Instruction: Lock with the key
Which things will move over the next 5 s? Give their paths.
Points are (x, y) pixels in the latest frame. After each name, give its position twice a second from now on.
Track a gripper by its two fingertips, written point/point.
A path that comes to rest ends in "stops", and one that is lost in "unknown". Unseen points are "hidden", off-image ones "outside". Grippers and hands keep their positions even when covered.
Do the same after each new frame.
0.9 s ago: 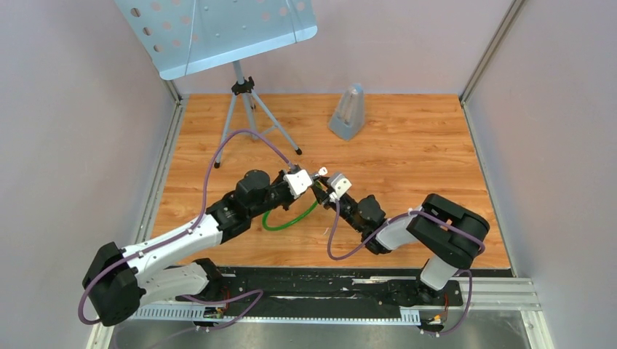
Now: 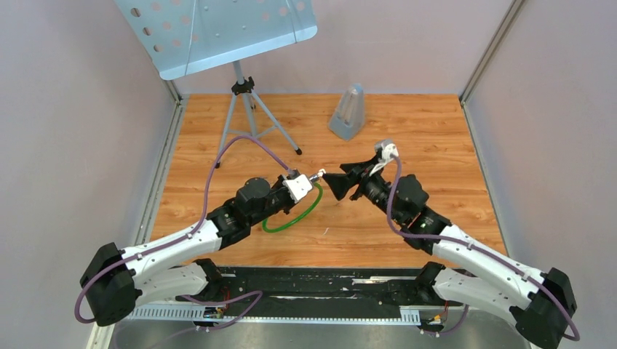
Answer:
green cable lock: (292, 204) (293, 207) (293, 212) (288, 211) (280, 205) stops
small silver keys: (321, 174) (325, 182) (331, 200) (330, 205) (323, 197) (322, 194) (321, 194) (322, 195) (321, 192) (323, 193) (330, 191)
robot's left gripper: (305, 184)/(307, 187) (309, 191)/(311, 195) (313, 202)/(314, 206) (310, 208)/(310, 213) (304, 200)/(305, 204) stops
robot's right gripper: (323, 176)/(339, 167) (329, 179)/(336, 180) (326, 194)/(333, 192) (333, 198)/(340, 195) (328, 203)/(332, 201) (319, 194)/(324, 190) (317, 194)/(319, 191) (320, 194)/(320, 193) (319, 191)/(319, 189) (319, 190)/(319, 188) (329, 192)/(329, 190)

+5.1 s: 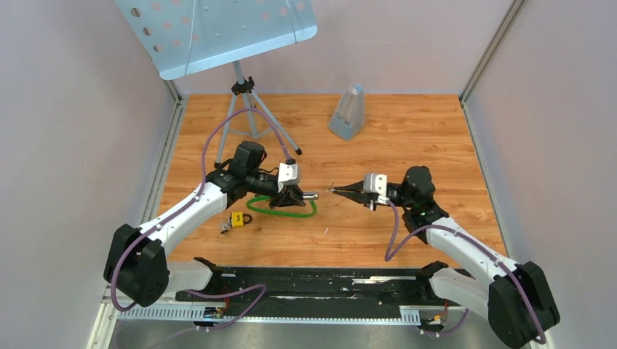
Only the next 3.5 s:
green cable lock: (282, 204) (309, 197) (336, 189) (348, 192) (353, 199) stops
small silver keys: (333, 190) (354, 168) (376, 146) (371, 170) (365, 194) (360, 204) stops
robot's left gripper: (305, 200)/(305, 204) (304, 192)/(305, 196) (342, 166)/(344, 169) (354, 164)/(357, 164) (316, 175)/(339, 174) (280, 168)/(308, 167) (225, 183)/(253, 181) (161, 201)/(190, 198)
robot's right gripper: (333, 191)/(334, 189) (358, 157)/(359, 155) (380, 145)/(381, 145) (379, 170)/(381, 171) (367, 193)/(368, 194) (353, 194)/(366, 201) (383, 162)/(408, 176) (462, 175)/(485, 190)

